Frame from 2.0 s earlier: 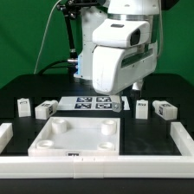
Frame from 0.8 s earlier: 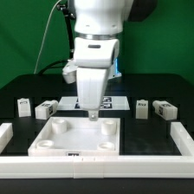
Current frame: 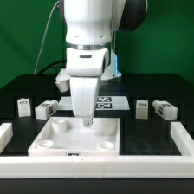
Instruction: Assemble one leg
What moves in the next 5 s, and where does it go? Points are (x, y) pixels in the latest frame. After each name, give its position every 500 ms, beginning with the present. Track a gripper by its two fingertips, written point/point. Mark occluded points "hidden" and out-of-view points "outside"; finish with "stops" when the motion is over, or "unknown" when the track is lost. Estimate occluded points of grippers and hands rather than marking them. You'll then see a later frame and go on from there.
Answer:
white square tabletop: (79, 136) (79, 136) (79, 137) (79, 138) (79, 138) (96, 139) (111, 139) (126, 139) (133, 139) (140, 139) (140, 139)
gripper: (87, 125)/(90, 111) (85, 133)/(88, 119) (86, 130)/(87, 122) (86, 127)/(87, 125) (86, 127)/(87, 125) (98, 127)/(98, 126) (111, 128)/(111, 126) (126, 127)/(126, 126) (137, 127)/(137, 126) (137, 131)/(136, 122) (138, 134)/(135, 120)

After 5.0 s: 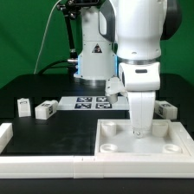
gripper: (138, 134)/(135, 120) (140, 128)/(138, 114) (141, 103)/(143, 93) (138, 104)/(146, 94) (143, 101)/(164, 96) (153, 100)/(179, 97) (153, 102)/(178, 99) (155, 105)/(179, 102) (152, 105)/(175, 102) (157, 108)/(179, 106) (156, 113)/(179, 111)

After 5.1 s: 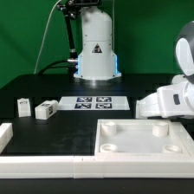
white table leg with tags: (165, 110) (165, 110) (165, 110) (162, 99) (162, 87) (163, 90) (166, 92) (171, 91) (171, 94) (170, 98) (171, 105)
gripper: (156, 113)/(179, 111) (163, 113)/(173, 111) (163, 113)/(173, 111) (158, 99)/(169, 98) (156, 82)/(167, 81) (158, 90)/(169, 89) (161, 89)/(173, 88) (167, 85)/(179, 84) (164, 85)/(177, 83) (164, 90)/(177, 88) (162, 96)/(176, 94)

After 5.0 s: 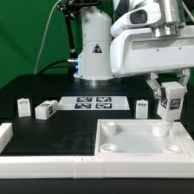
white table leg with tags: (171, 105) (176, 118) (177, 124) (178, 130) stops
gripper: (162, 96)/(176, 94) (169, 111)/(183, 109) (171, 118)/(185, 116) (169, 124)/(184, 121) (166, 124)/(189, 121) (162, 125)/(192, 120) (162, 126)/(192, 121) (161, 124)/(192, 117) (160, 125)/(191, 117) (167, 123)/(181, 119) (166, 122)/(182, 120)

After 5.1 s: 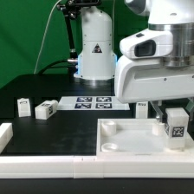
white table leg with tags: (176, 130) (172, 130) (174, 130) (174, 130) stops
gripper: (165, 122)/(182, 120) (166, 120)/(182, 122) (173, 120)/(186, 124) (173, 119)/(192, 125) (164, 118)/outside (157, 124)/outside (159, 126)/(189, 119) (166, 124)/(181, 120) (165, 123)/(182, 122) (166, 122)/(182, 124) (167, 121)/(180, 125)

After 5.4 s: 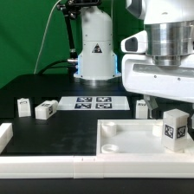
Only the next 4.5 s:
gripper: (159, 119)/(190, 126) (157, 121)/outside (156, 125)/(191, 121) (162, 125)/(182, 121) (167, 124)/(183, 123) (167, 122)/(182, 125) (171, 121)/(180, 126) (165, 120)/(185, 128) (155, 121)/(192, 126) (155, 124)/(192, 124)

